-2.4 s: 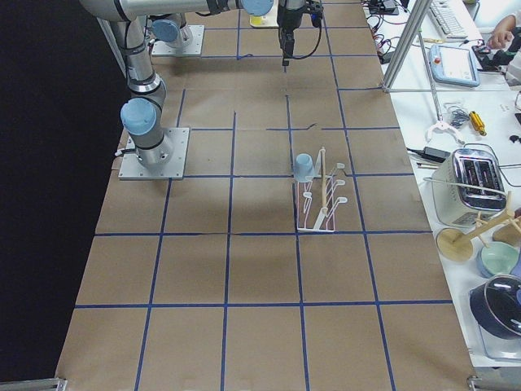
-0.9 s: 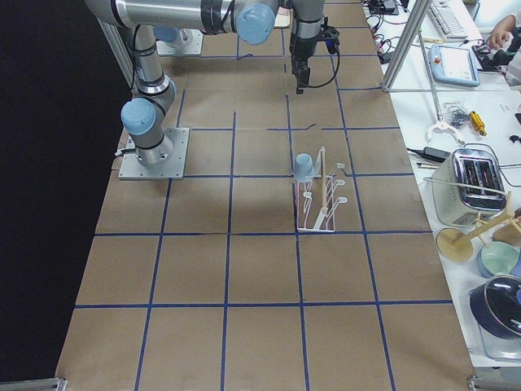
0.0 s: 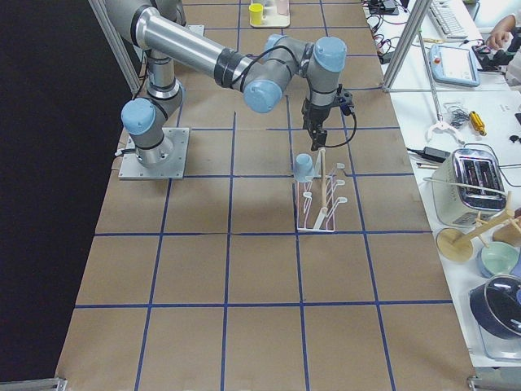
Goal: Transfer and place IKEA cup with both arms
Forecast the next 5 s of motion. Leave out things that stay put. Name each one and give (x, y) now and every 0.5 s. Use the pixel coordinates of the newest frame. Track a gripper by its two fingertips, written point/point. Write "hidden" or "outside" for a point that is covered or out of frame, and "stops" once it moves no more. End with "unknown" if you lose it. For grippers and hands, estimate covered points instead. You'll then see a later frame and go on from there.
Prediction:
light blue cup: (304, 168) (304, 168) (304, 168) (304, 168) (304, 168) (304, 167) (306, 163) (305, 156) hidden hidden hidden
right gripper: (316, 151)/(314, 141) (313, 162)/(311, 152) (310, 171)/(308, 161) (308, 174)/(306, 163) (306, 175)/(305, 165) (305, 172)/(305, 165) (307, 167)/(307, 161) (301, 143)/(301, 137) (291, 102)/(291, 96) (280, 60)/(280, 55) (274, 37)/(274, 32)

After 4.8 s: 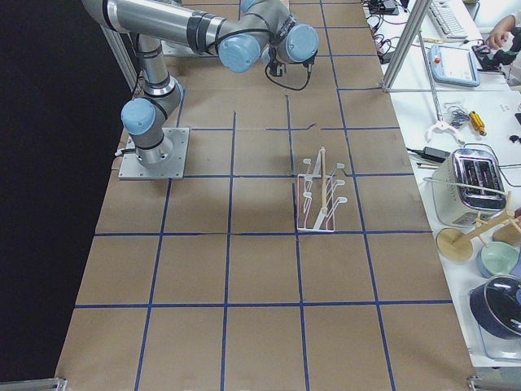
right gripper: (275, 39)/(275, 34) (274, 34)/(274, 29) (272, 29)/(272, 24) (271, 24)/(271, 20) (271, 24)/(271, 19) (270, 24)/(270, 18) (270, 25)/(270, 17) (272, 26)/(272, 17) (274, 30)/(274, 21) (276, 38)/(276, 29) (280, 47)/(280, 39)

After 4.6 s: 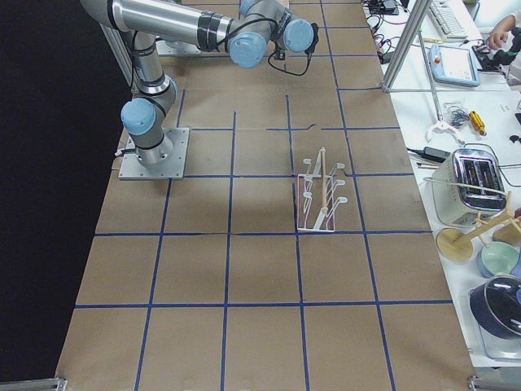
right gripper: (277, 39)/(277, 30) (281, 48)/(281, 40) (284, 57)/(284, 50) (288, 63)/(288, 57) stops

